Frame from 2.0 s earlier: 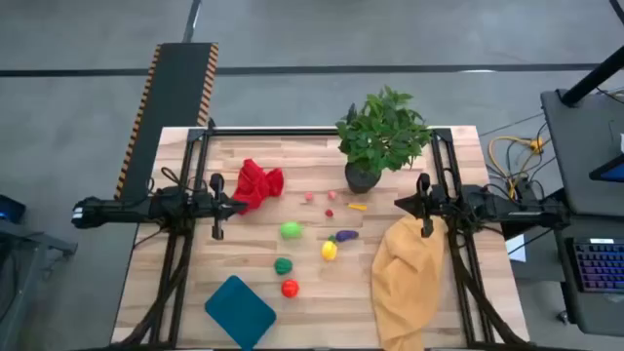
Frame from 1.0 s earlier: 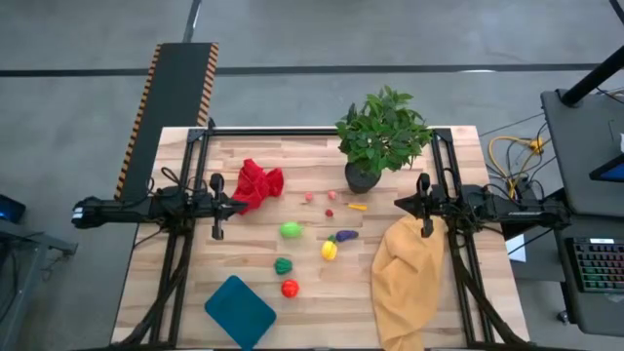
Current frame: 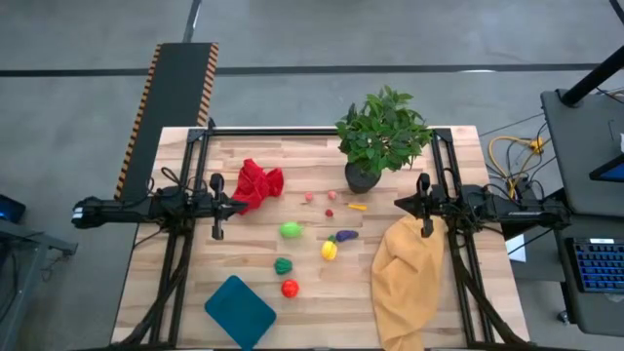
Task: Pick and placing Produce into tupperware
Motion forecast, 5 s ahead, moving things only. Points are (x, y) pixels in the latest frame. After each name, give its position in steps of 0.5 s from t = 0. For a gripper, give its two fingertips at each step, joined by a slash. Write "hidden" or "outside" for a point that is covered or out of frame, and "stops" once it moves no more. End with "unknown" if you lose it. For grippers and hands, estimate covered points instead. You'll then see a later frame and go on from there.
robot's left gripper: (250, 207)/(250, 207) (250, 207)/(250, 207) (250, 207)/(250, 207) (250, 207)/(250, 207) (250, 207)/(250, 207) (250, 207)/(250, 207) (250, 206)/(250, 206) (246, 199)/(246, 199) (240, 190)/(240, 190) (249, 194)/(249, 194) (249, 193)/(249, 193)
robot's right gripper: (394, 202)/(394, 202) (394, 202)/(394, 202) (394, 202)/(394, 202) (394, 202)/(394, 202) (394, 202)/(394, 202) (394, 202)/(394, 202) (395, 199)/(395, 199) (401, 205)/(400, 204) (411, 222)/(410, 219) (394, 235)/(393, 232) (376, 242)/(376, 239)

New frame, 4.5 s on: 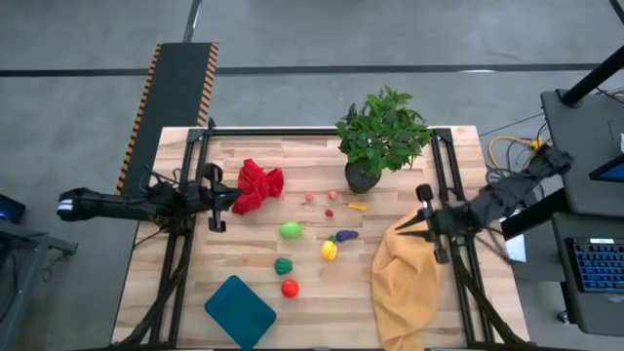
robot's right gripper: (394, 235)/(393, 232) (376, 242)/(376, 239) (367, 234)/(368, 228) (364, 226)/(370, 208) (366, 217)/(372, 203) (359, 218)/(364, 203) (358, 218)/(361, 203) (358, 216)/(359, 202) (360, 214)/(362, 205) stops

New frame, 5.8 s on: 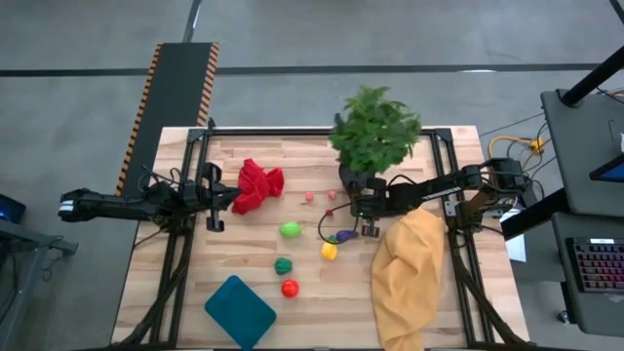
small yellow toy corn: hidden hidden (354, 251) (325, 270) (299, 278) (284, 274) (282, 262) (280, 253) (279, 250) stops
robot's left gripper: (247, 193)/(247, 193) (247, 193)/(247, 193) (247, 193)/(247, 193) (246, 193)/(246, 193) (244, 216)/(244, 216) (238, 244)/(238, 244) (264, 237)/(258, 251) (281, 242)/(275, 257) stops
robot's right gripper: (362, 209)/(362, 207) (365, 219)/(365, 218) (357, 252)/(357, 251) (329, 270)/(329, 270) (293, 277)/(293, 277) (289, 274)/(289, 273) (286, 260)/(286, 259) (285, 252)/(285, 251) (285, 245)/(285, 245) stops

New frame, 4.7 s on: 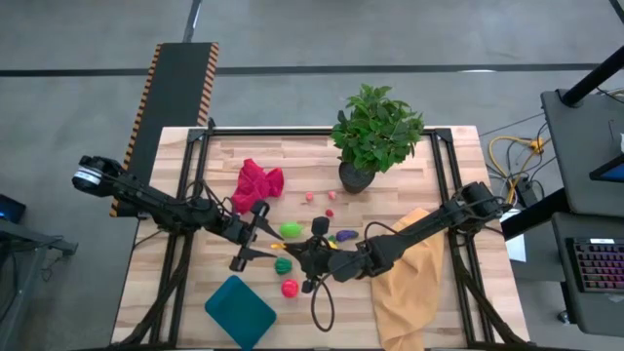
small yellow toy corn: (279, 247) (279, 246) (279, 245) (279, 245) (279, 244) (278, 243) (262, 253) (243, 265) (238, 275) (234, 284) (231, 292)
robot's left gripper: (284, 240)/(278, 255) (284, 238)/(280, 253) (282, 245)/(282, 246) (282, 245)/(282, 245) (282, 245)/(282, 245) (281, 244)/(281, 244) (275, 245)/(275, 245) (243, 268)/(243, 268) (241, 283)/(241, 283) (236, 296)/(236, 296) (237, 297)/(237, 297)
robot's right gripper: (284, 245)/(284, 244) (284, 244)/(284, 244) (283, 244)/(284, 244) (283, 244)/(283, 244) (282, 249)/(284, 240) (300, 249)/(302, 235) (327, 256)/(330, 242) (332, 256)/(335, 243) stops

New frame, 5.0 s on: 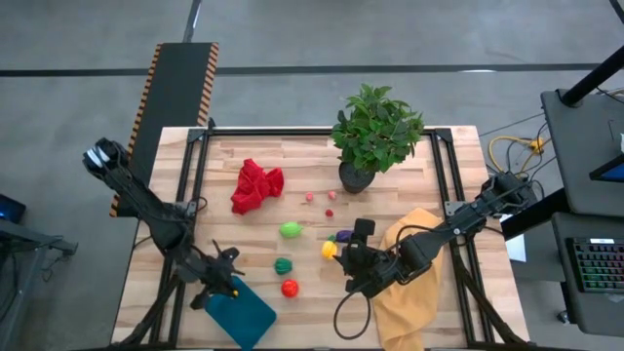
robot's left gripper: (237, 297)/(237, 297) (236, 299)/(236, 299) (236, 299)/(236, 299) (235, 299)/(235, 300) (237, 293)/(234, 299) (244, 281)/(239, 289) (245, 250)/(243, 259) (246, 247)/(244, 256) stops
robot's right gripper: (333, 254)/(336, 240) (334, 254)/(336, 240) (333, 254)/(336, 240) (333, 254)/(336, 240) (333, 254)/(336, 240) (328, 254)/(330, 241) (341, 244)/(345, 223) (345, 237)/(346, 215) (344, 241)/(345, 220) stops

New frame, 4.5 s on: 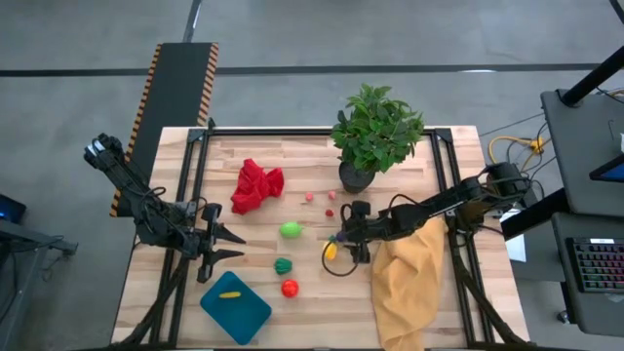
purple toy eggplant: (345, 236) (345, 236) (345, 236) (344, 236) (339, 233) (334, 231) (324, 239) (305, 260) (276, 290) (253, 308) (247, 313)
robot's right gripper: (343, 244)/(344, 224) (345, 243)/(346, 224) (344, 244)/(345, 225) (344, 241)/(345, 230) (345, 236)/(345, 230) (340, 233)/(340, 227) (320, 238)/(320, 231) (303, 262)/(302, 255) (272, 297)/(271, 289) (250, 311)/(248, 303) (247, 317)/(245, 309)

